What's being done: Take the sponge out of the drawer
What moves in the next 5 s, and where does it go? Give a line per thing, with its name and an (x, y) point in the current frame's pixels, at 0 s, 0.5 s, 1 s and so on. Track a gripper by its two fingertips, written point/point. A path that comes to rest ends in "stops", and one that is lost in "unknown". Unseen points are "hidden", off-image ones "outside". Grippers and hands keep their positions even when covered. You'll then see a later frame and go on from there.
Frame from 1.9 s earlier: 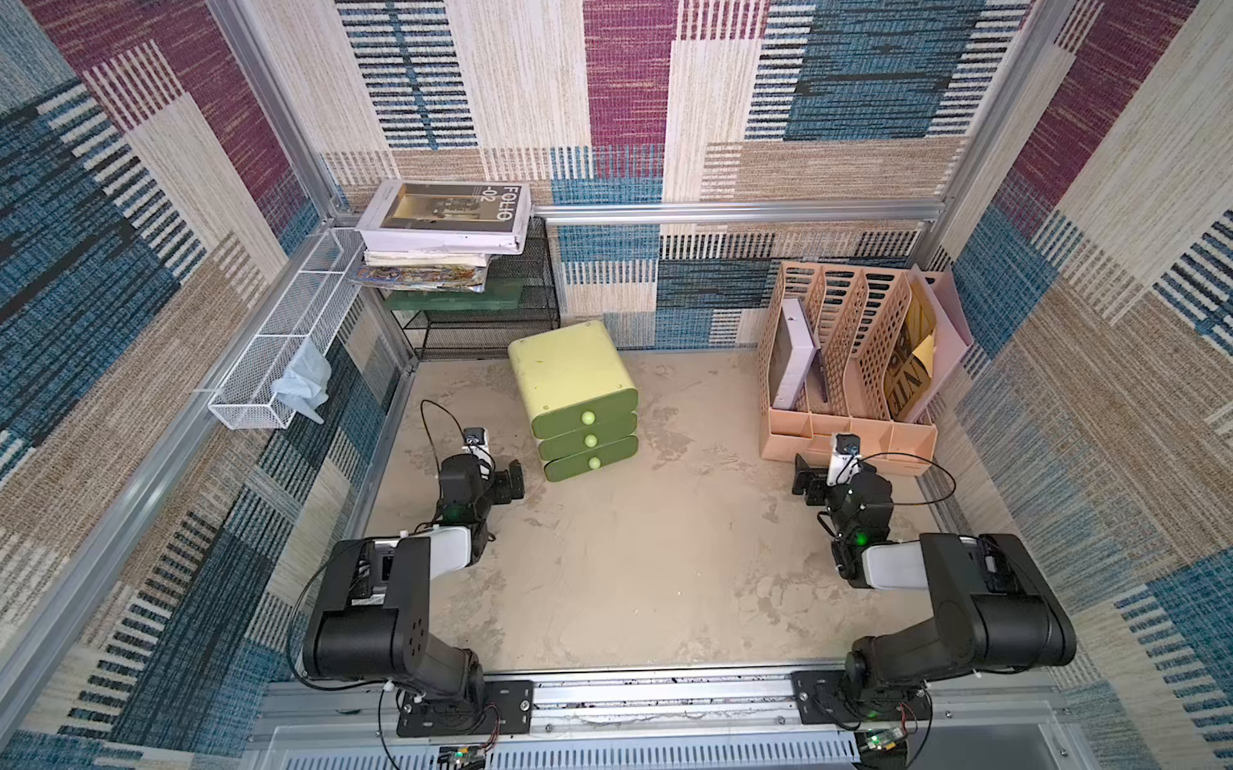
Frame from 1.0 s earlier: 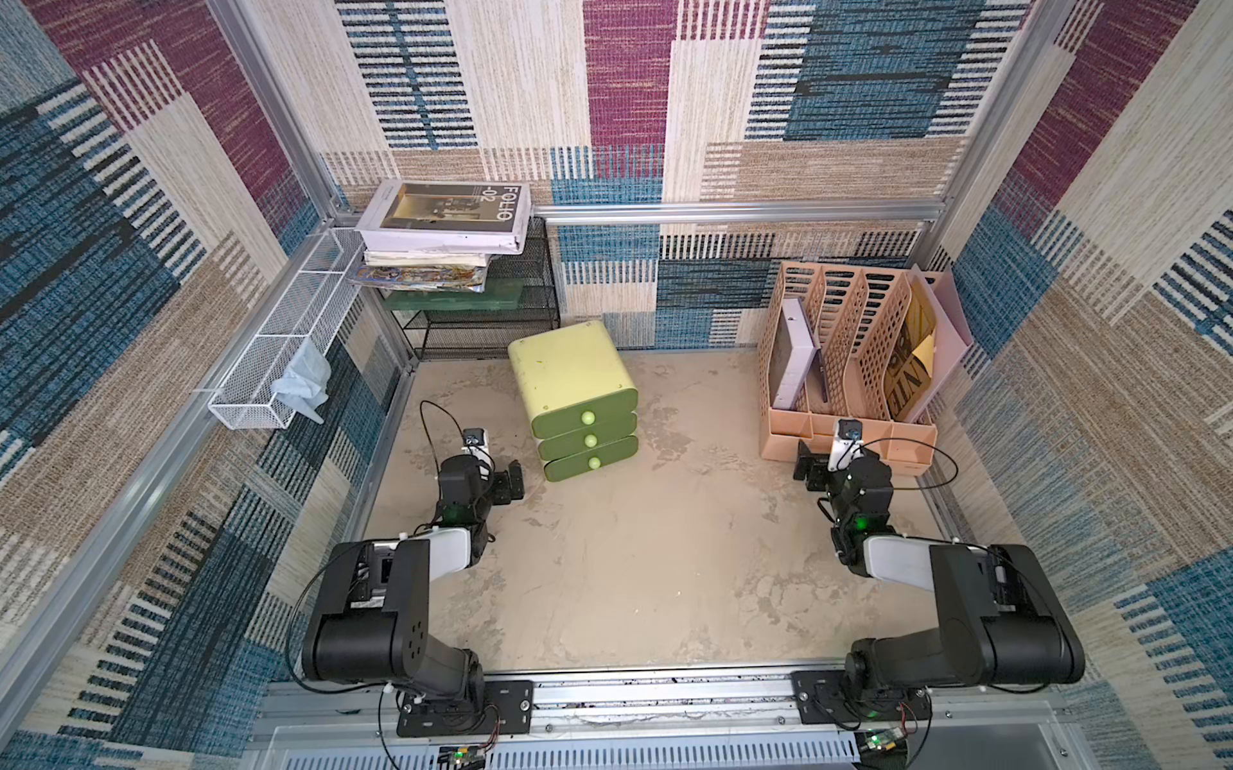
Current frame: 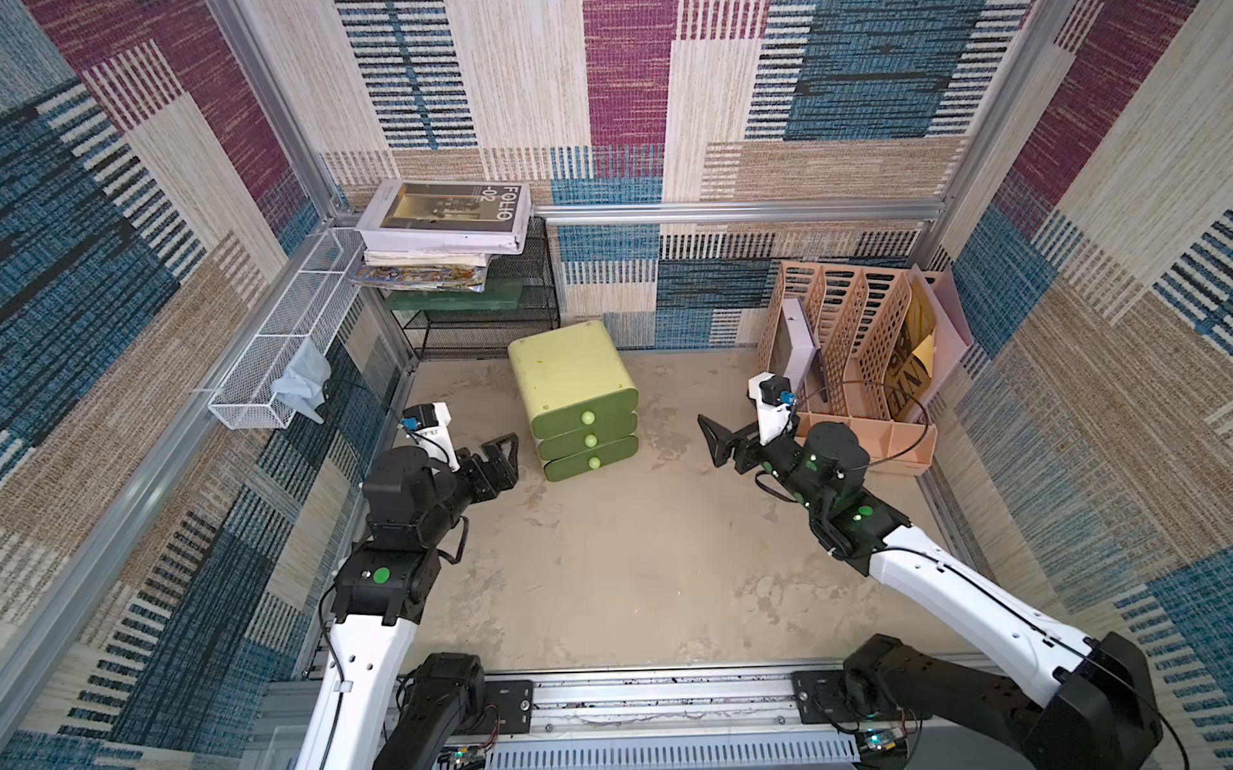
green drawer with knob: (576, 393) (576, 393) (576, 393) (576, 393) (576, 393) (577, 393) (583, 400) (591, 413) (601, 431) (606, 441) (607, 444)
pale pink sponge: hidden hidden hidden hidden hidden hidden (605, 393) (611, 403) (620, 423) (625, 434) (626, 435)
pale pink sponge: hidden hidden hidden hidden hidden hidden (564, 406) (570, 417) (580, 438) (585, 452) (586, 456)
robot's left gripper: (470, 451)/(516, 439) (485, 480)/(531, 478) stops
robot's right gripper: (699, 417)/(746, 393) (622, 421)/(663, 395) (589, 418)/(624, 398) (580, 420)/(611, 405) (577, 422)/(603, 412) (584, 416)/(603, 410) (591, 423)/(604, 419) (602, 439)/(615, 435) (612, 462)/(626, 457) (616, 479)/(634, 473) (612, 481)/(638, 472)

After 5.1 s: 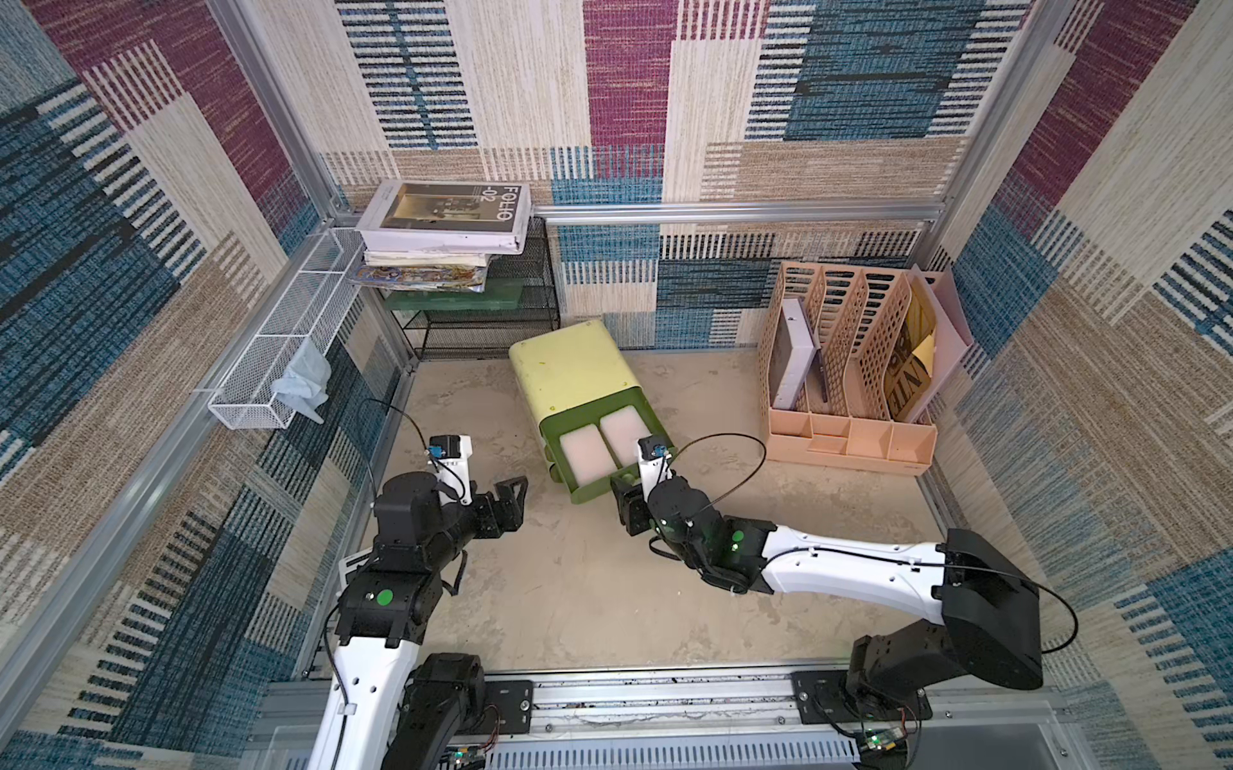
pale pink sponge: (626, 435) (626, 437) (626, 437) (626, 437) (626, 437) (626, 438) (626, 439) (626, 439) (629, 434) (652, 413) (708, 418)
robot's right gripper: (612, 480)/(639, 470) (615, 479)/(651, 466) (627, 421)/(673, 407) (609, 421)/(656, 397) (603, 440)/(646, 413) (604, 444)/(642, 419) (608, 441)/(640, 421) (607, 445)/(639, 425) (611, 438)/(637, 421) (628, 414)/(656, 399) (695, 409)/(725, 400)

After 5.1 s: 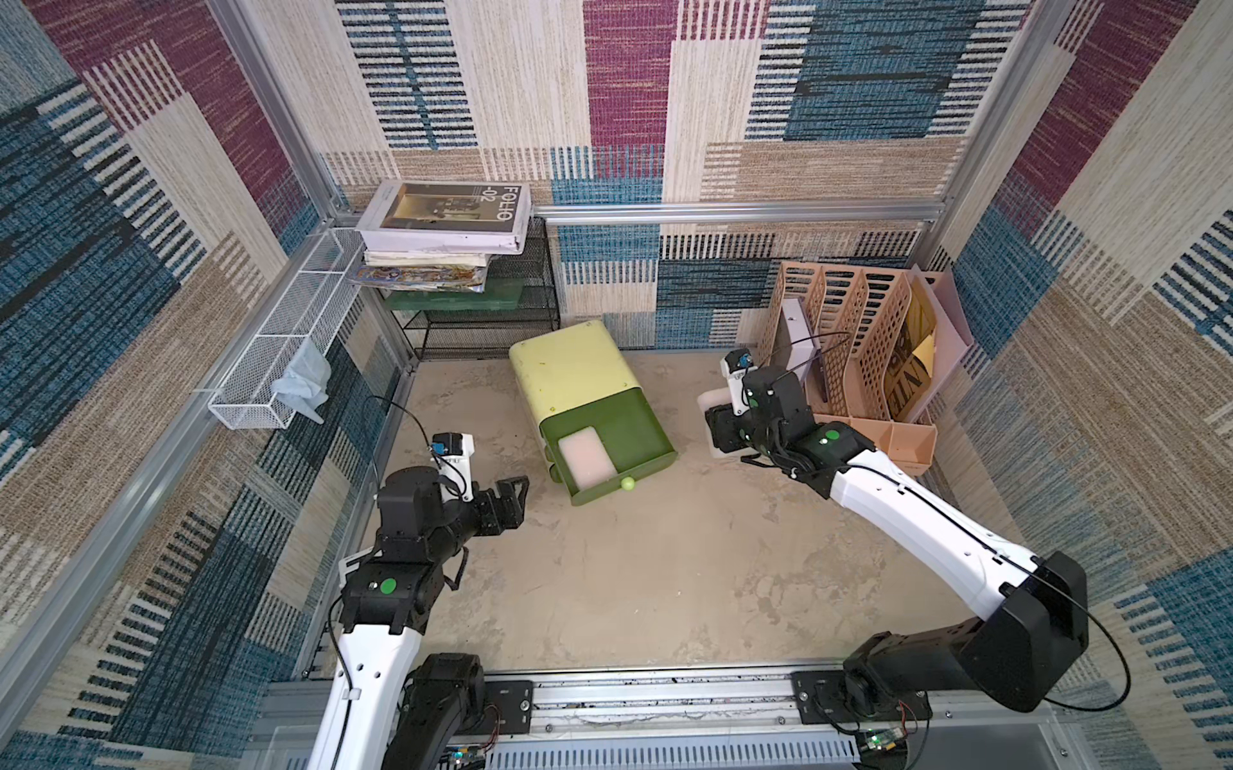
pale pink sponge: (722, 422) (731, 449) (727, 465) (721, 475) stops
robot's left gripper: (480, 485)/(527, 481) (480, 485)/(527, 481) (480, 485)/(527, 481) (481, 485)/(528, 482) (482, 485)/(528, 482) (483, 485)/(529, 482) (489, 481)/(532, 478) (523, 462)/(562, 461) (573, 455)/(611, 455) (580, 451)/(617, 448) (590, 443)/(623, 443)
robot's right gripper: (706, 415)/(736, 408) (717, 444)/(745, 440) (710, 454)/(738, 450) (703, 469)/(732, 465) (703, 473)/(736, 468) (705, 471)/(742, 466) (706, 430)/(749, 426) (723, 424)/(769, 416) (732, 432)/(778, 425) stops

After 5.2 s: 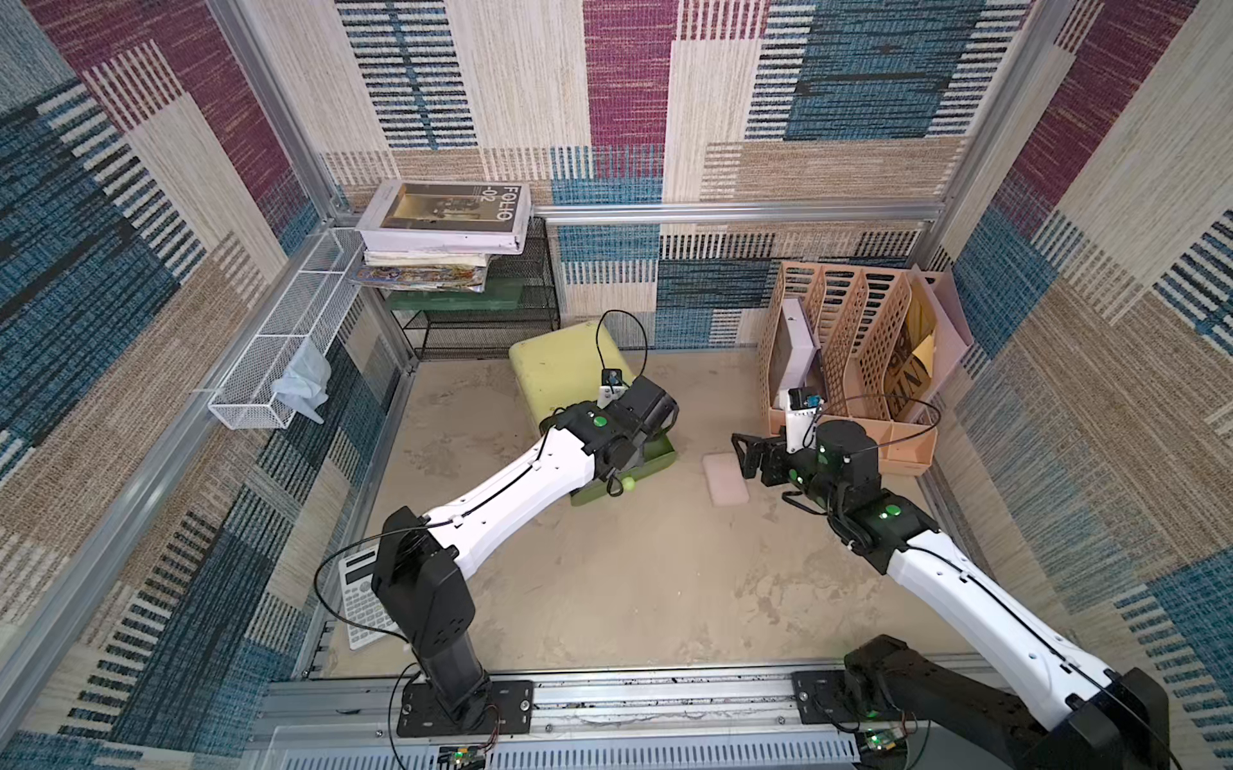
robot's left gripper: (592, 441)/(623, 442) (587, 445)/(616, 447) (592, 447)/(607, 448) (596, 445)/(598, 445) (586, 432)/(588, 432) (603, 423)/(606, 423) (674, 467)/(677, 467) (705, 512)/(707, 512) (728, 540)/(731, 540) (751, 550)/(754, 550) (749, 555)/(761, 557)
robot's right gripper: (734, 436)/(780, 430) (734, 436)/(779, 429) (731, 438)/(776, 431) (730, 438)/(776, 431) (732, 438)/(777, 431) (734, 437)/(779, 431) (755, 429)/(803, 428) (779, 427)/(828, 433) (792, 424)/(843, 432) stops

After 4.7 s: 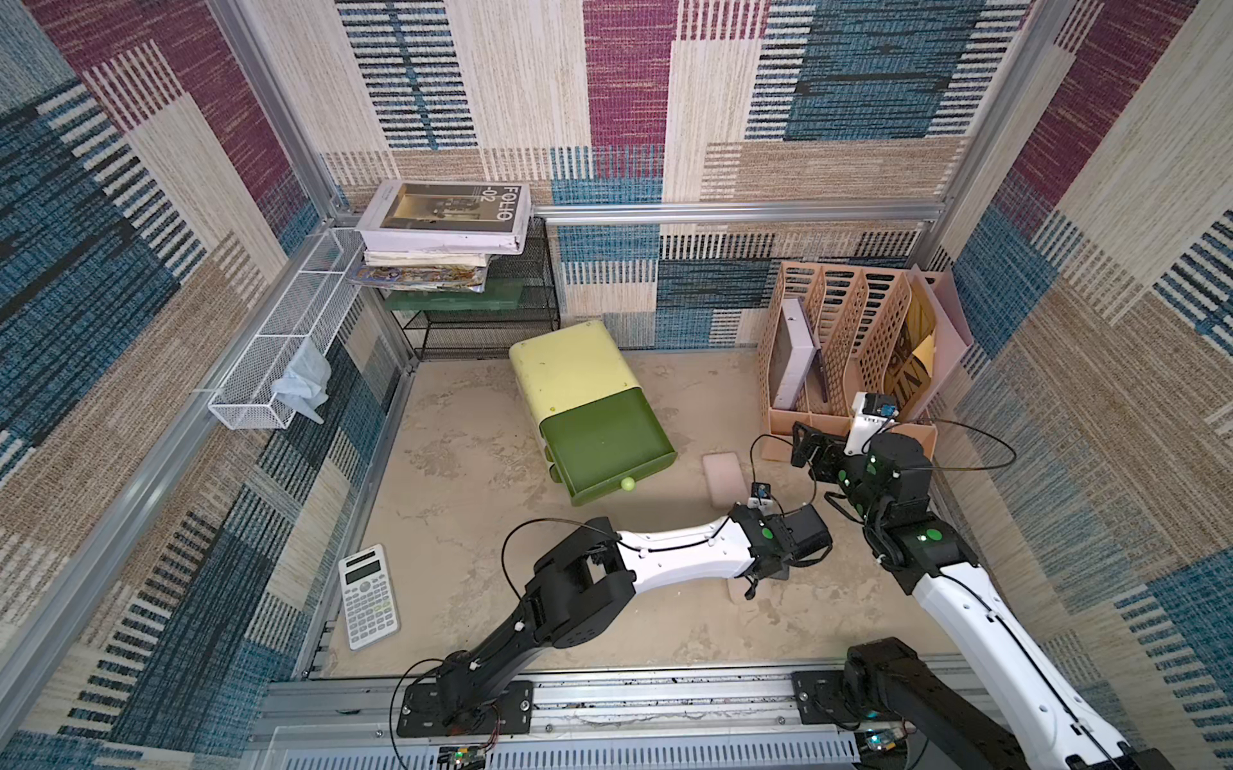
robot's left gripper: (754, 554)/(757, 554) (744, 553)/(765, 557) (721, 520)/(772, 530) (701, 522)/(753, 533) (705, 550)/(756, 557) (705, 558)/(754, 560) (722, 553)/(771, 555) (724, 548)/(774, 553) (705, 514)/(760, 525) (607, 467)/(666, 476) (526, 466)/(587, 481)
robot's right gripper: (796, 424)/(847, 434) (795, 425)/(846, 434) (790, 427)/(840, 435) (780, 431)/(828, 437) (783, 429)/(832, 435) (783, 429)/(832, 436) (783, 429)/(831, 436) (782, 429)/(831, 436) (779, 429)/(827, 432) (740, 443)/(784, 430) (676, 490)/(715, 457)

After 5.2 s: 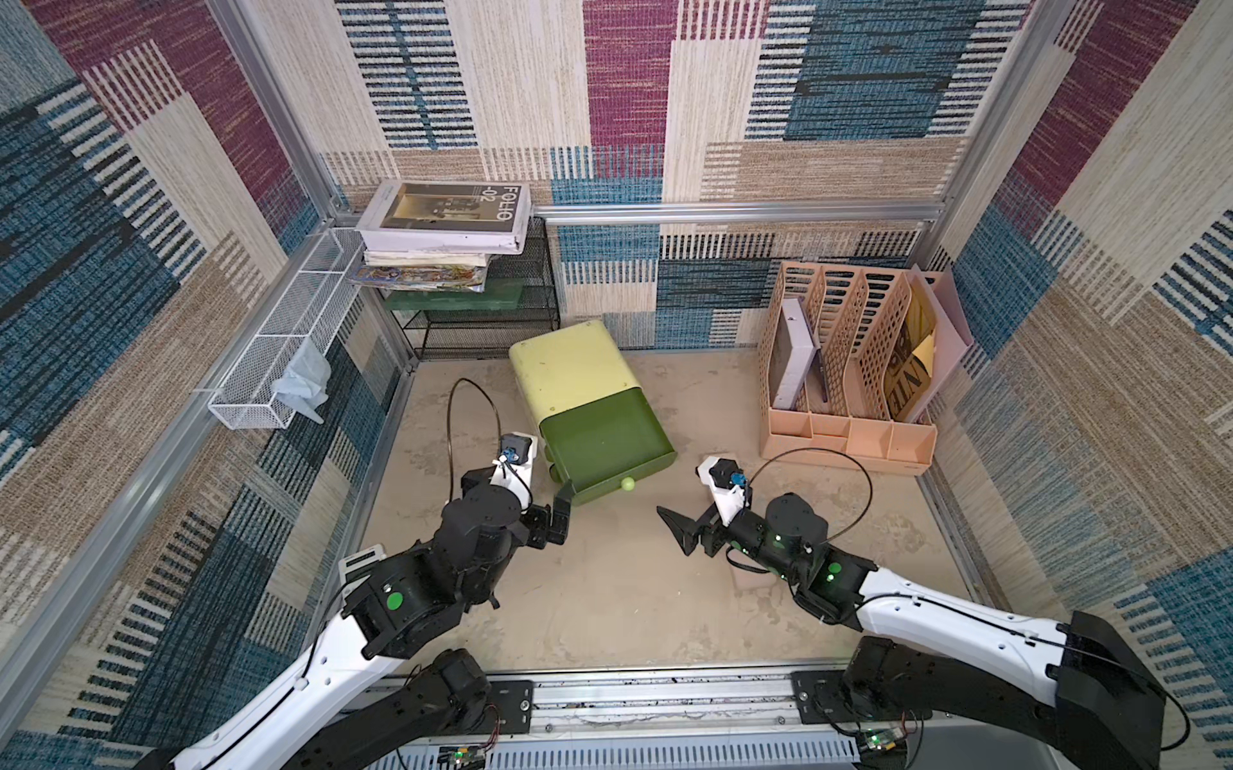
green drawer with knob: (607, 445) (607, 445) (607, 443) (607, 442) (606, 438) (601, 428) (591, 413) (583, 401) (578, 393) stops
robot's left gripper: (506, 467)/(568, 484) (475, 490)/(539, 505) stops
robot's right gripper: (658, 508)/(695, 471) (631, 506)/(665, 474) (616, 494)/(647, 472) (620, 487)/(640, 476) (622, 477)/(634, 471) (616, 461)/(628, 456) (603, 441)/(614, 436) (592, 428)/(603, 423) (586, 419)/(597, 415) (584, 428)/(607, 418) (594, 452)/(623, 439)

